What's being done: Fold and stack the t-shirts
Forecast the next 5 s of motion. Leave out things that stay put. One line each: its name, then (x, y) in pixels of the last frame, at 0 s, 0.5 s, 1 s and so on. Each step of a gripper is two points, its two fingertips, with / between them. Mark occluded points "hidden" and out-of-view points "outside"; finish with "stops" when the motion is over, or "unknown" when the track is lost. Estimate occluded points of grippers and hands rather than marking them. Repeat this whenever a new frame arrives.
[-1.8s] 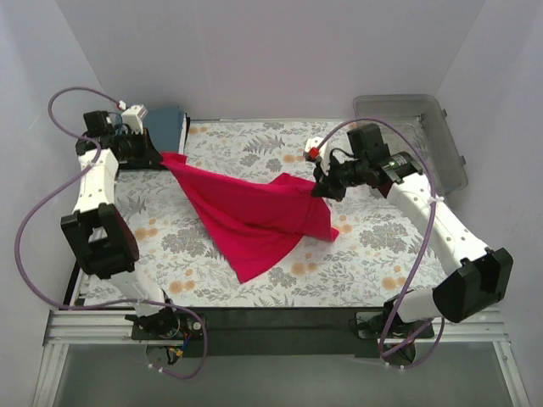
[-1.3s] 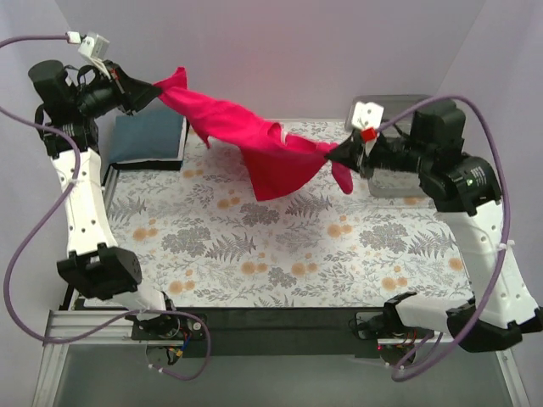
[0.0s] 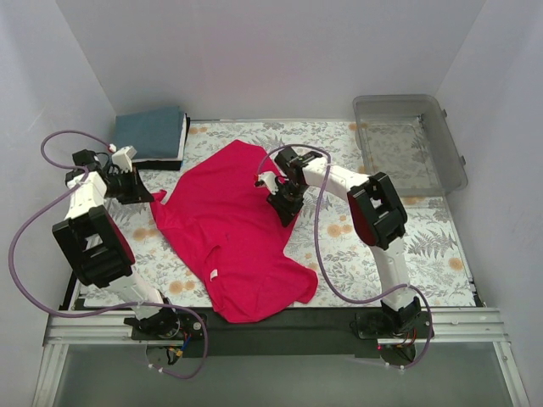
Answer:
red t-shirt: (238, 235) (248, 247) (257, 254) (257, 254) (257, 254) (258, 254) (258, 254) (258, 254) (258, 254) (258, 254) (254, 258)
robot's left gripper: (153, 199)/(154, 199) (144, 200)/(148, 199) (184, 183)/(194, 184) (193, 198)/(205, 199) (190, 199)/(191, 199) (131, 231)/(146, 227) (144, 201)/(157, 199) (155, 206)/(166, 204) (156, 205)/(167, 203) (161, 205)/(169, 203) (164, 206)/(171, 205)
robot's right gripper: (284, 226)/(286, 223) (300, 284)/(301, 280) (294, 199)/(297, 195) (299, 210)/(304, 206) (306, 210)/(311, 205) (329, 217)/(334, 212) (329, 218)/(334, 212) (331, 188)/(342, 181) (321, 193)/(332, 188) (319, 194)/(319, 194) (319, 265)/(320, 246)

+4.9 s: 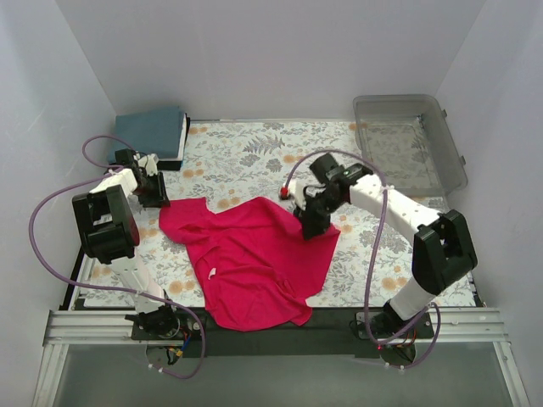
red t-shirt: (254, 258) (253, 259) (252, 260) (252, 260) (252, 260) (252, 260) (252, 260) (252, 260) (246, 233) (243, 166) (262, 149)
robot's left gripper: (163, 206)/(170, 204) (164, 206)/(171, 205) (165, 206)/(171, 205) (165, 206)/(171, 205) (165, 206)/(171, 205) (167, 207)/(174, 206) (164, 205)/(173, 203) (165, 202)/(170, 201) (164, 185)/(166, 185) (127, 98)/(129, 98) (62, 90)/(66, 90)
robot's right gripper: (305, 237)/(306, 234) (308, 233)/(312, 225) (303, 235)/(308, 231) (304, 234)/(309, 229) (304, 232)/(306, 231) (304, 233)/(305, 233) (305, 234)/(305, 234) (306, 233)/(306, 233) (310, 206)/(310, 206) (346, 109)/(346, 109) (465, 72)/(465, 72)

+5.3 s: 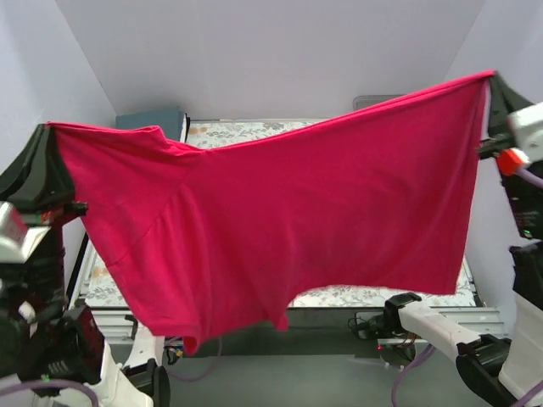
red t-shirt: (271, 209) (269, 267) (261, 264) (255, 244) (252, 234) (254, 239) (257, 244) (257, 245) (255, 240) stops
robot's left gripper: (41, 117)/(46, 117) (152, 192)/(154, 192) (165, 195)/(166, 195) (157, 159)/(158, 159) (164, 143)/(166, 143) (161, 153)/(162, 153) (168, 193)/(170, 193) (178, 233)/(179, 233) (178, 231)/(179, 231) (161, 148)/(163, 148) (165, 173)/(167, 173)
robot's right gripper: (488, 68)/(488, 68) (354, 164)/(354, 164) (330, 169)/(330, 169) (328, 153)/(328, 153) (330, 141)/(330, 141) (330, 149)/(330, 149) (335, 154)/(335, 154) (337, 176)/(337, 176) (337, 178)/(337, 178) (329, 139)/(329, 139) (329, 151)/(329, 151)

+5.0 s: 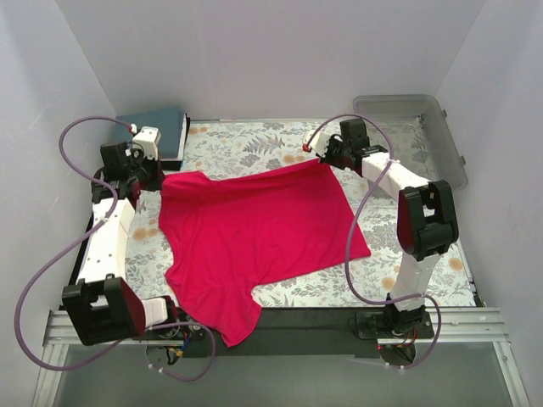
red t-shirt: (253, 237) (257, 245) (258, 247) (257, 246) (256, 246) (255, 246) (254, 243) (250, 236) (246, 220) stops
robot's left gripper: (163, 176)/(164, 176) (175, 223)/(177, 223) (177, 229)/(179, 230) (176, 221)/(184, 223) (153, 204)/(161, 203) (155, 211)/(162, 209) (157, 213)/(159, 212) (153, 193)/(155, 193) (154, 167)/(158, 166) (154, 183)/(164, 184) (169, 244)/(179, 246)
robot's right gripper: (330, 157)/(330, 157) (333, 167)/(333, 167) (335, 176)/(335, 176) (334, 192)/(336, 172) (323, 175)/(324, 172) (327, 184)/(329, 181) (329, 183)/(330, 179) (330, 180)/(333, 175) (327, 175)/(334, 165) (330, 187)/(336, 174) (352, 245)/(355, 236)

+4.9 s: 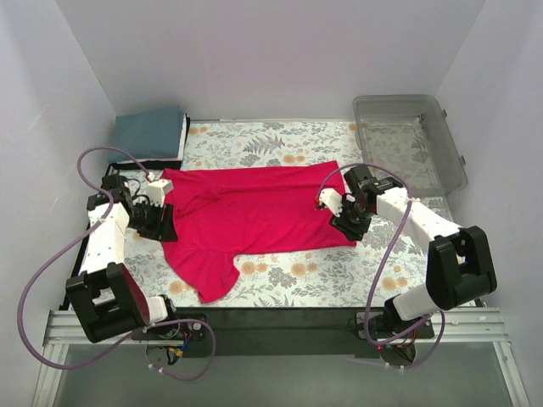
robot's left gripper: (168, 236)/(177, 238) (167, 245)/(177, 248) (182, 182)/(195, 183) (205, 180)/(217, 180) (212, 200)/(222, 202) (214, 212)/(221, 213) (171, 220)/(177, 222) (171, 237)/(178, 239) (166, 252)/(171, 255) (176, 257)/(185, 266) (175, 258)/(176, 259)
robot's right gripper: (350, 240)/(353, 231) (352, 248)/(356, 239) (352, 248)/(355, 240) (351, 244)/(354, 235) (351, 243)/(354, 235) (349, 239)/(352, 230) (345, 241)/(347, 233) (353, 251)/(355, 244) (355, 243)/(355, 243) stops

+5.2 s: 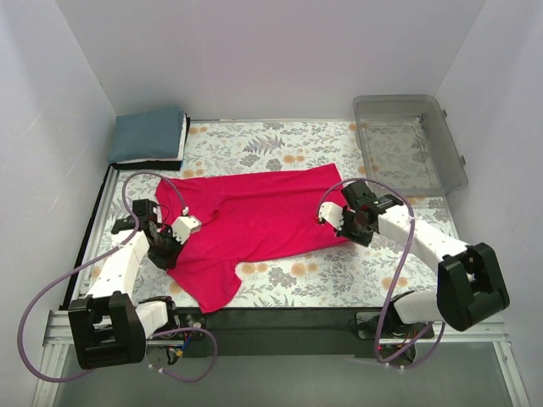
red t-shirt: (245, 226) (248, 216) (250, 207) (248, 204) (247, 202) (247, 203) (247, 203) (247, 203) (247, 203) (248, 212) (249, 222)
robot's left gripper: (174, 266)/(175, 267) (172, 236)/(173, 237) (173, 208)/(174, 208) (173, 202)/(174, 203) (173, 198)/(174, 198) (152, 201)/(161, 203) (156, 221)/(167, 221) (156, 223)/(171, 223) (162, 227)/(164, 227) (157, 239)/(159, 239) (149, 243)/(162, 243)
robot's right gripper: (358, 241)/(358, 241) (361, 224)/(361, 224) (356, 198)/(356, 198) (352, 188)/(352, 188) (348, 184)/(348, 184) (343, 189)/(348, 180) (344, 210)/(351, 202) (345, 212)/(348, 210) (347, 212)/(347, 212) (357, 226)/(357, 226) (354, 230)/(363, 222)

